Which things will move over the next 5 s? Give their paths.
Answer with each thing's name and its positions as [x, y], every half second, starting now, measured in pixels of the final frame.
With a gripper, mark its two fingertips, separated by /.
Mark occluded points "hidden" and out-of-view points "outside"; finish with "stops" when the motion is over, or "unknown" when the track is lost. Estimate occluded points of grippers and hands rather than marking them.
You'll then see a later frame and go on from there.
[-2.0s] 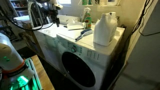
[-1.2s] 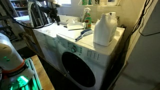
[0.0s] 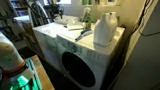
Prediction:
gripper: [62, 19]/[56, 19] [63, 20]/[57, 20] [67, 21]/[61, 22] [69, 23]/[64, 24] [70, 25]/[66, 25] [69, 25]/[68, 25] [69, 24]/[69, 24] [68, 25]/[68, 25] [67, 24]/[67, 24] [68, 25]/[68, 25] [69, 25]/[69, 25]

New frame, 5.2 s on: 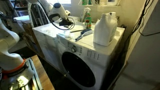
white dustpan: [77, 27] [75, 26] [71, 24] [63, 24] [57, 24] [55, 24] [54, 24] [55, 25] [55, 26] [56, 27] [59, 29]
gripper: [69, 26]/[68, 26] [66, 24]/[66, 24] [62, 23]/[62, 23] [56, 23]/[55, 23] [49, 24]/[48, 25] [48, 24]/[47, 24] [46, 25]/[45, 25] [48, 27]/[48, 27] [46, 27]/[46, 27] [48, 28]/[48, 28] [52, 31]/[52, 31]

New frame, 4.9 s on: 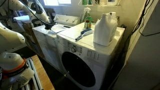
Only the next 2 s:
gripper: [51, 30]/[51, 30] [54, 31]/[53, 32] [55, 28]/[51, 31] [55, 23]/[50, 26] [55, 21]/[50, 23]

